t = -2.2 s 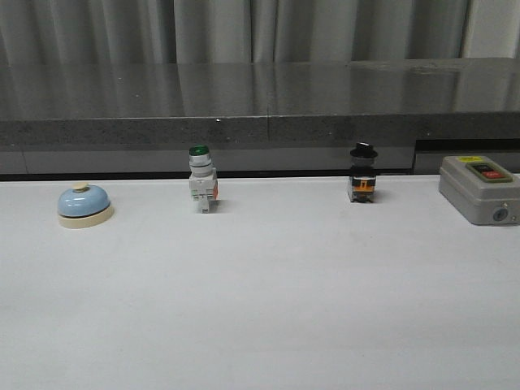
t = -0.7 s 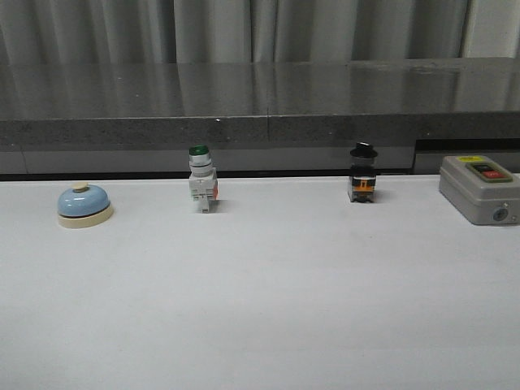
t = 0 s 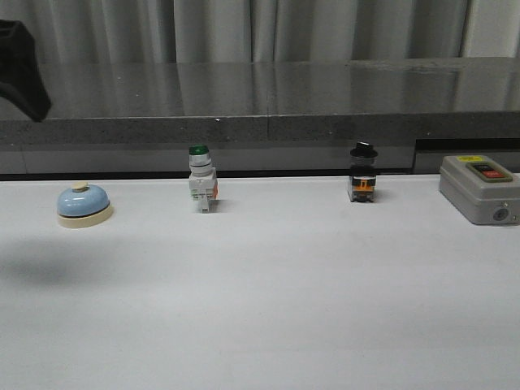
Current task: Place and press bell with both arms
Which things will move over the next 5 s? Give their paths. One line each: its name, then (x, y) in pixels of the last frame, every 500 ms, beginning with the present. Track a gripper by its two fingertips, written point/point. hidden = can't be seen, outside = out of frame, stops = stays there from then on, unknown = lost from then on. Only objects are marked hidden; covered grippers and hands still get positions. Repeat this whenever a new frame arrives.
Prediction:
blue bell with cream base: (84, 206) (84, 206) (84, 206) (84, 200) (81, 173) (162, 201) (232, 230) (264, 254) (265, 264) stops
robot's left gripper: outside/(39, 117) (49, 168)/(102, 168) (62, 205)/(113, 206) (74, 214)/(110, 215) (67, 182)/(104, 181) (108, 192)/(148, 194) (244, 242)/(285, 254) (249, 247)/(300, 262) (275, 185)/(278, 186) (125, 135)/(125, 135) outside

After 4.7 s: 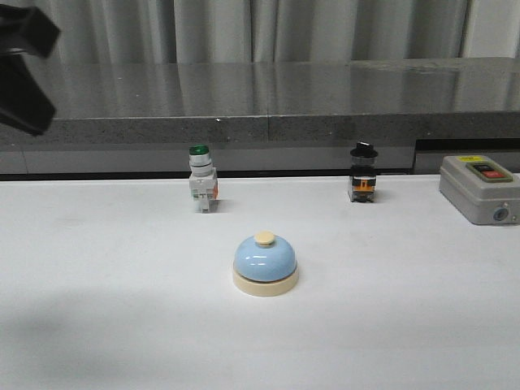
robot's left gripper: (41, 129)/(41, 129) outside outside stops
robot's right gripper: outside outside outside outside outside outside outside outside outside (394, 110)/(394, 110) (292, 176)/(292, 176)

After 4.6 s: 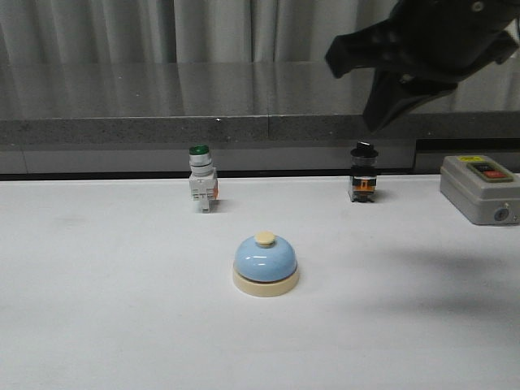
robot's right gripper: (370, 126)/(370, 126) (277, 182)/(277, 182) (260, 239)/(260, 239) (263, 190)/(264, 190) (418, 158)/(418, 158) outside outside outside stops

